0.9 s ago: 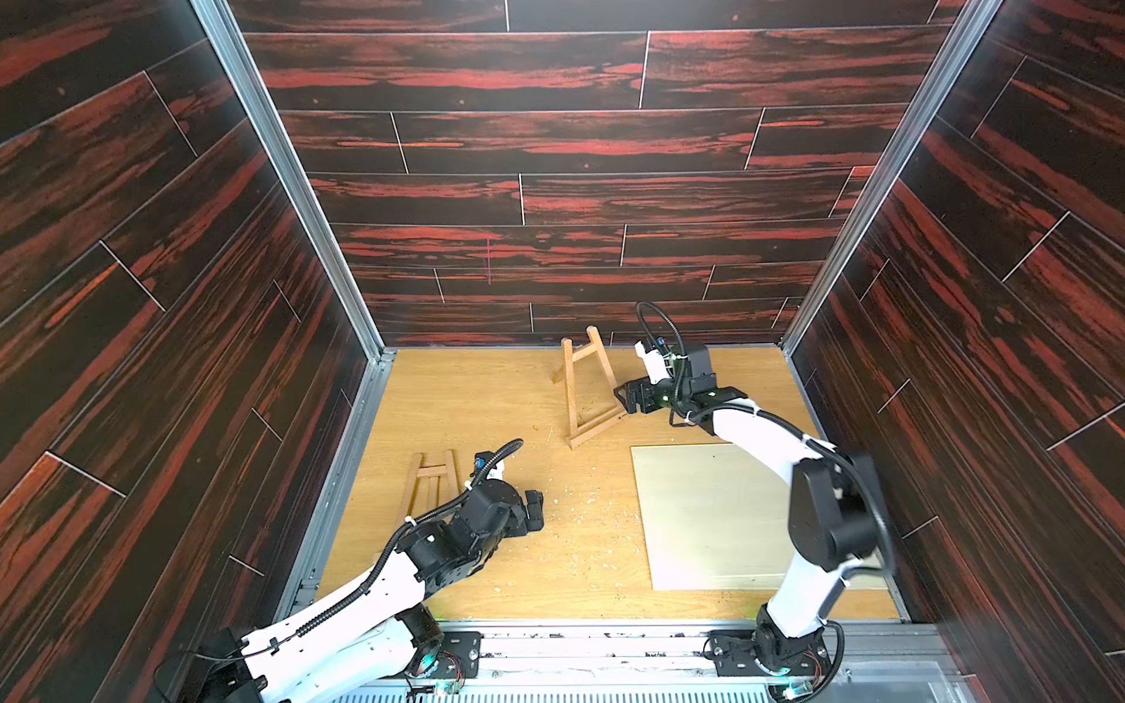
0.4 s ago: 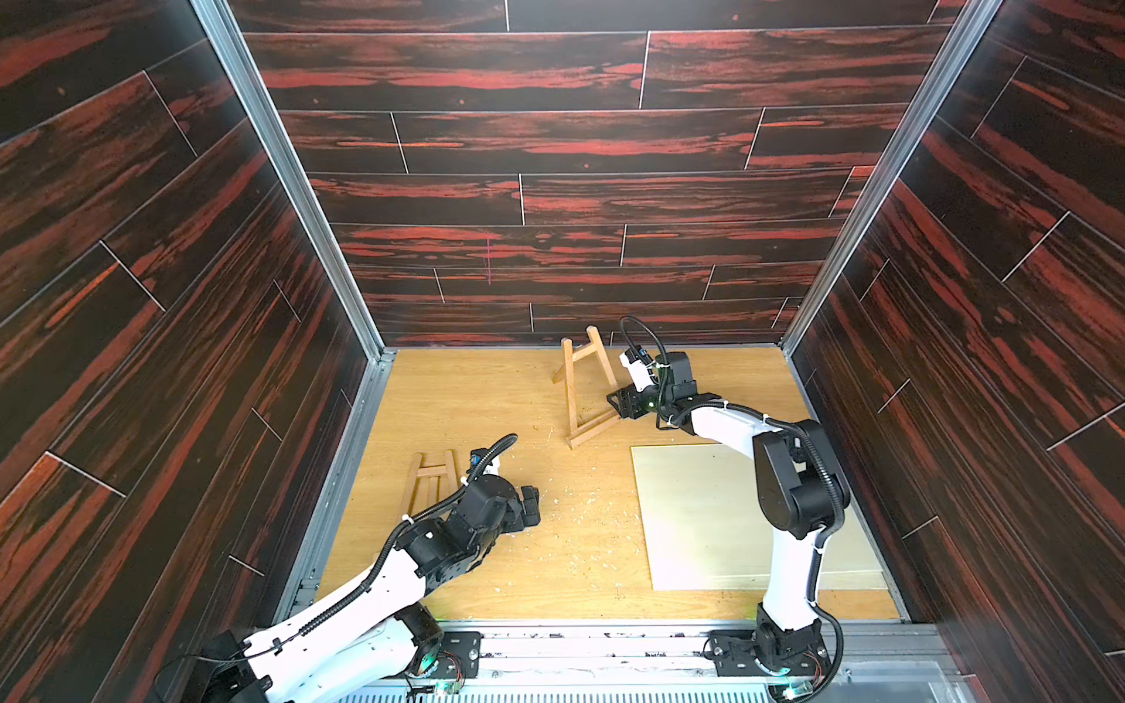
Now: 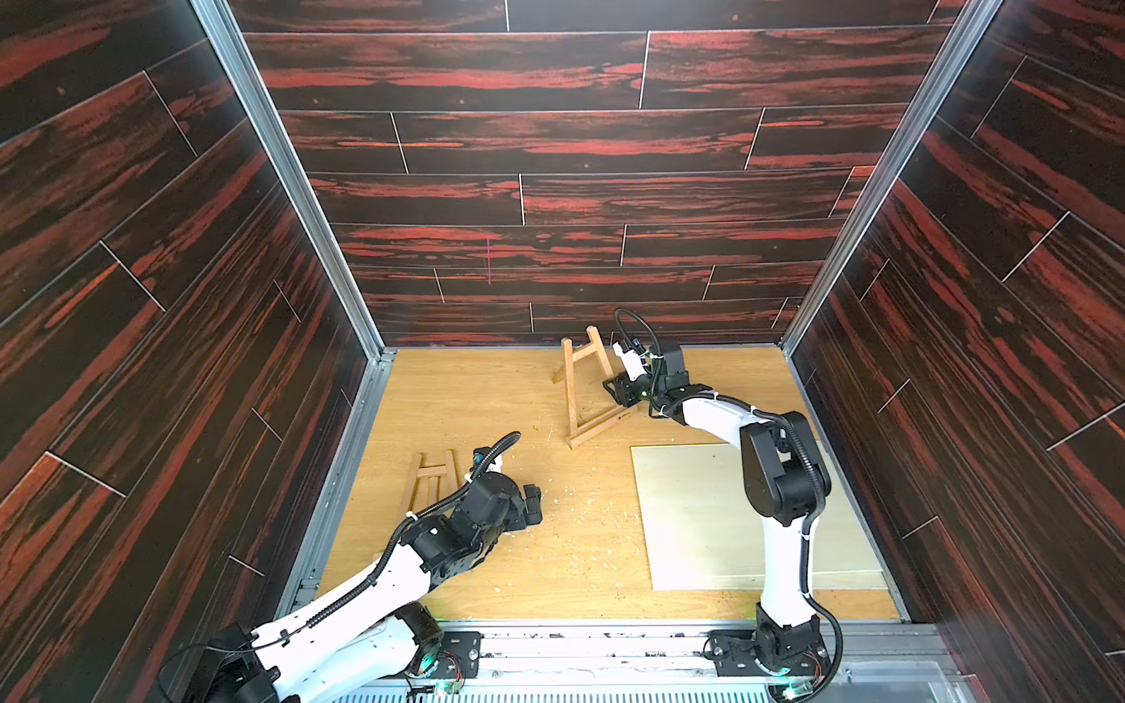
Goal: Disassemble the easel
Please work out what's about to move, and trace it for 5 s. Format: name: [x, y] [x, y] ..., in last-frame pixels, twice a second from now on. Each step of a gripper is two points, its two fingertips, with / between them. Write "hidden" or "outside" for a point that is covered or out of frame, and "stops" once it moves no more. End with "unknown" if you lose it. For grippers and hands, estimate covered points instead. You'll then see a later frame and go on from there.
small wooden easel: [589, 388] [584, 385] [584, 401] [586, 425] [582, 452] [578, 453] [575, 441] [579, 477] [580, 489] [569, 494] [560, 507]
robot's left gripper: [494, 499]/[538, 492] [495, 498]/[538, 490] [485, 490]/[526, 477] [471, 476]/[508, 456] [484, 458]/[518, 440] [531, 450]/[541, 444] [555, 465]/[563, 460] [563, 496]/[571, 491] [543, 514]/[555, 508] [495, 499]/[516, 490] [484, 496]/[508, 487]
robot's right gripper: [605, 383]/[620, 376] [602, 387]/[608, 383] [601, 398]/[608, 394] [605, 425]/[611, 420] [599, 442]/[605, 435] [595, 445]/[602, 438] [591, 436]/[598, 430] [598, 483]/[605, 479] [597, 490]/[604, 487] [587, 493]/[594, 490] [579, 508]/[586, 506]

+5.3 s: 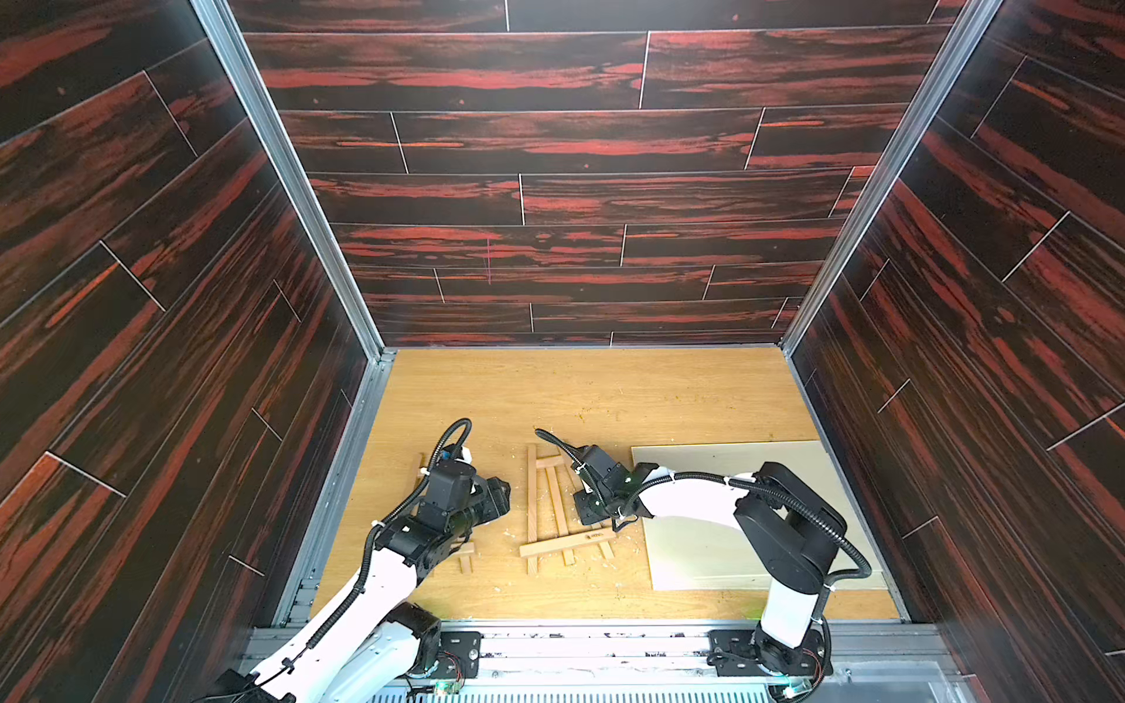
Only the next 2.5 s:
robot's left gripper: [481, 497]/[508, 487] [458, 489]/[500, 479] [421, 468]/[468, 460] [402, 463]/[446, 453] [404, 451]/[447, 440] [405, 449]/[447, 438]
robot's right gripper: [581, 509]/[590, 506] [591, 484]/[616, 477] [663, 449]/[699, 447] [712, 446]/[754, 448] [719, 436]/[763, 437] [726, 434]/[770, 438]

